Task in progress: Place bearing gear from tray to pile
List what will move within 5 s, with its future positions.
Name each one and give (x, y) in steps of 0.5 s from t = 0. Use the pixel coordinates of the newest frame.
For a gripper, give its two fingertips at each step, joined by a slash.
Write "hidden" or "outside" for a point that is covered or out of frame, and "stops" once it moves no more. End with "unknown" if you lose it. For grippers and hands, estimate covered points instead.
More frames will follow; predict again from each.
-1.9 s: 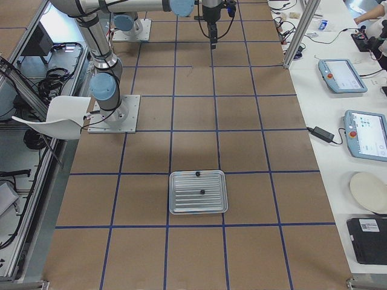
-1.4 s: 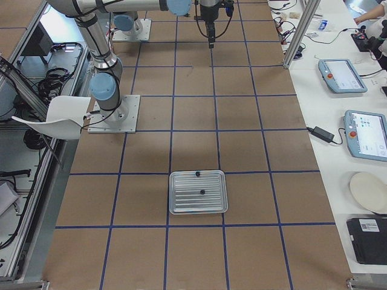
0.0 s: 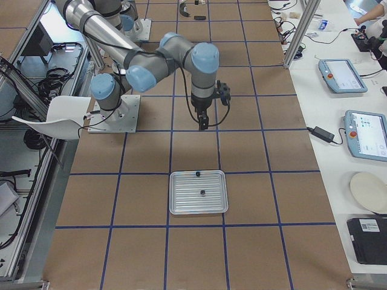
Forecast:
small black bearing gear: (203, 192) (203, 192) (203, 192) hidden hidden hidden hidden (208, 184) hidden hidden hidden
robot's right gripper: (198, 113)/(202, 130) (198, 159)/(203, 178) (201, 174)/(206, 192) (202, 181)/(207, 196) (202, 185)/(206, 196) (201, 188)/(204, 195) (201, 190)/(203, 195) (205, 183)/(206, 188) (222, 138)/(223, 143) (220, 91)/(220, 94) (209, 68)/(210, 71)

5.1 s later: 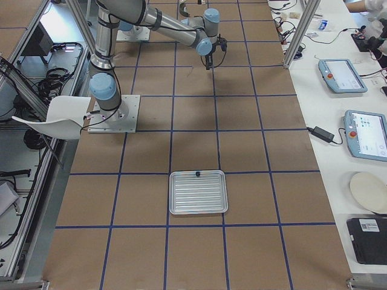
small black bearing gear: hidden hidden (201, 62) (201, 62) (201, 62) (201, 62) (201, 62) (201, 62) (202, 60) (208, 49) (215, 35)
robot's left gripper: outside/(200, 4) outside/(200, 6) outside/(199, 7) (200, 7)/(199, 15) (203, 30)/(201, 39) (204, 46)/(202, 55) (204, 54)/(202, 60) (204, 56)/(203, 63) (203, 59)/(203, 62) (208, 50)/(208, 52) (220, 19)/(220, 21)
robot's right gripper: (207, 67)/(208, 69) (202, 61)/(202, 64) (210, 59)/(211, 68) (222, 88)/(229, 100) (212, 134)/(224, 147) (197, 165)/(208, 180) (193, 166)/(201, 181) (194, 168)/(199, 179) (196, 171)/(199, 179) stops

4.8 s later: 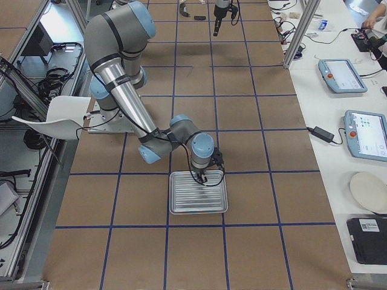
small black bearing gear: hidden hidden hidden (211, 168) (221, 115) (215, 76) hidden hidden hidden hidden hidden
robot's left gripper: (217, 31)/(216, 33) (220, 4)/(220, 6) outside outside (198, 1)/(198, 2) (196, 5)/(196, 6) (197, 1)/(198, 5) outside/(203, 1) outside/(215, 5) (218, 15)/(219, 23) (214, 28)/(214, 37)
robot's right gripper: (196, 172)/(200, 180) (197, 174)/(199, 180) (198, 174)/(199, 179) (207, 161)/(209, 166) (225, 112)/(227, 116) (214, 70)/(215, 73) (202, 56)/(202, 60) (209, 53)/(210, 62) (212, 59)/(215, 71) (205, 45)/(208, 58) (202, 39)/(207, 50)

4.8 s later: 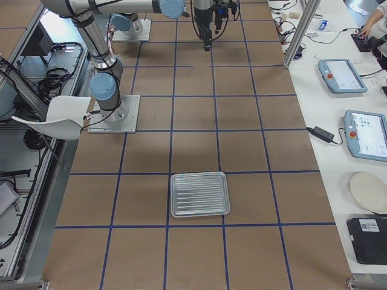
robot's left gripper: (216, 23)/(217, 32) (210, 35)/(210, 43) (206, 41)/(206, 48) (206, 42)/(206, 48) (206, 45)/(206, 47) (212, 31)/(212, 33) (212, 7)/(212, 9) (203, 2)/(203, 3) (199, 5)/(199, 7) stops

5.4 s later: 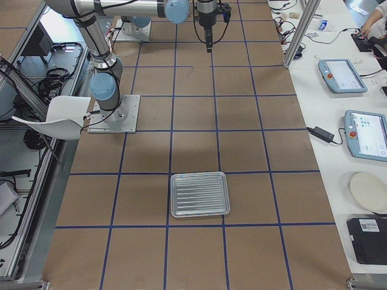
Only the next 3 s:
robot's left gripper: (197, 5)/(197, 7) outside/(199, 4) outside outside outside outside outside

